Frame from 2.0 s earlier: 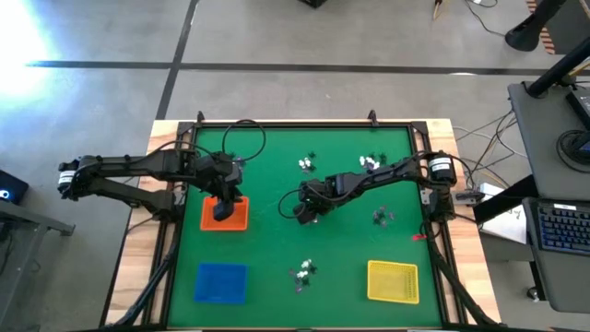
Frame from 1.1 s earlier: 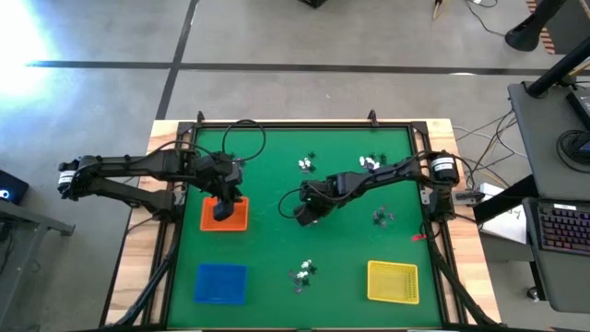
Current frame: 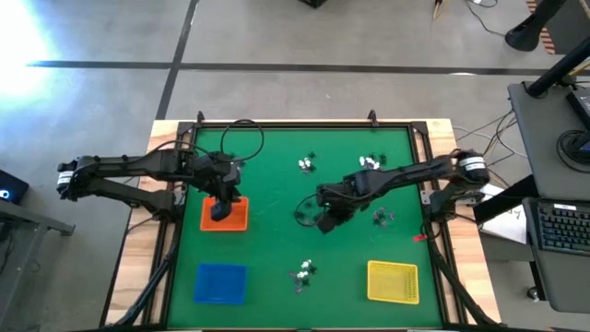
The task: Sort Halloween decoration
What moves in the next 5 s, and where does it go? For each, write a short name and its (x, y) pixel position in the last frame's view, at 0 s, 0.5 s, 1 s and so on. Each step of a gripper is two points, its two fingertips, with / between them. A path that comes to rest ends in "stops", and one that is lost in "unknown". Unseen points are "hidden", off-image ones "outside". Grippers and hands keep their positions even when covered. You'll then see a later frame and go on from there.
robot's left gripper: (240, 197)/(240, 201) (240, 196)/(240, 200) (238, 195)/(238, 199) (238, 195)/(238, 199) (239, 194)/(239, 199) (250, 193)/(250, 202) (262, 215)/(262, 221) (274, 231)/(274, 237) (286, 228)/(285, 235) (307, 209)/(306, 217) (301, 178)/(301, 185)
robot's right gripper: (334, 224)/(334, 224) (362, 239)/(362, 239) (381, 267)/(381, 267) (389, 279)/(390, 279) (386, 278)/(389, 277) (369, 253)/(371, 251) (380, 225)/(382, 223) (382, 207)/(385, 205) (382, 203)/(385, 201) stops

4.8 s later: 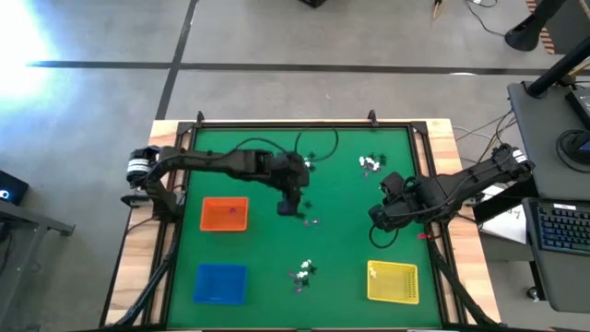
robot's left gripper: (303, 185)/(303, 192) (303, 152)/(304, 158) (299, 141)/(302, 146) (305, 142)/(308, 146) (309, 145)/(312, 150) (307, 149)/(310, 153) (306, 148)/(309, 152) (304, 151)/(307, 154) (299, 142)/(302, 147) (306, 144)/(308, 149) (312, 146)/(315, 151)

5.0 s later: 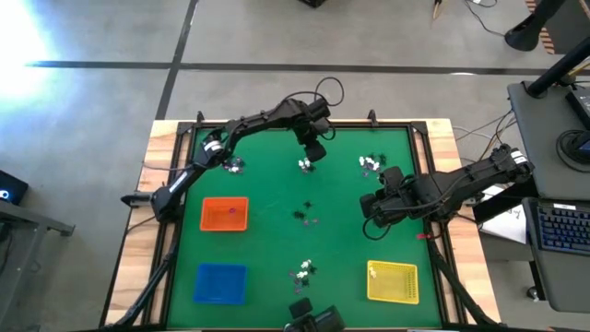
robot's left gripper: (312, 146)/(315, 151) (310, 148)/(312, 153) (307, 150)/(310, 154) (308, 151)/(310, 155) (308, 153)/(310, 158) (307, 153)/(308, 157) (310, 152)/(311, 156) (308, 150)/(309, 153) (298, 150)/(298, 154) (292, 149)/(292, 153) (292, 149)/(292, 153)

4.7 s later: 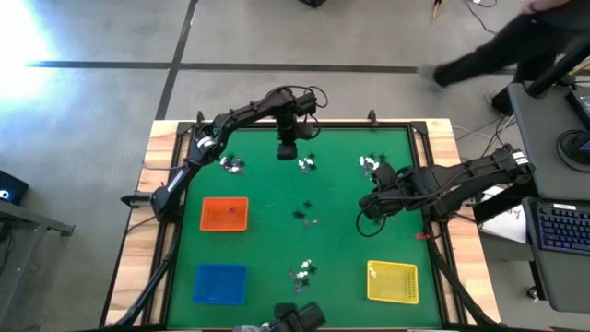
robot's left gripper: (288, 150)/(288, 154) (296, 149)/(296, 153) (297, 147)/(297, 154) (299, 149)/(299, 155) (296, 157)/(295, 163) (301, 158)/(299, 164) (303, 157)/(301, 163) (299, 157)/(297, 163) (293, 157)/(292, 162) (303, 158)/(303, 163) (316, 141)/(316, 147)

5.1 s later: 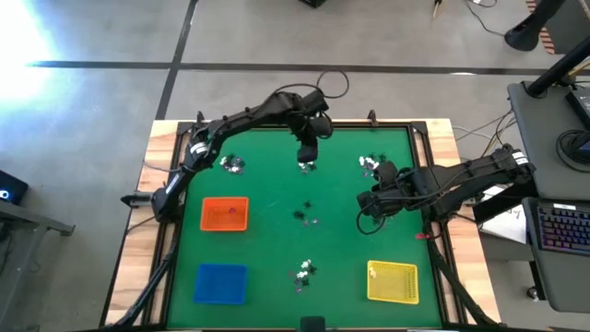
robot's left gripper: (316, 144)/(316, 150) (306, 147)/(306, 153) (293, 132)/(294, 138) (278, 121)/(279, 128) (261, 114)/(263, 121) (254, 111)/(256, 118) (250, 108)/(252, 115) stops
robot's right gripper: (374, 189)/(376, 187) (370, 189)/(372, 187) (343, 161)/(345, 159) (321, 160)/(323, 158) (306, 159)/(308, 157) (309, 161)/(310, 159) (309, 162)/(310, 161) (309, 166)/(310, 164) (311, 164)/(311, 164) (311, 161)/(311, 161) (312, 158)/(312, 158)

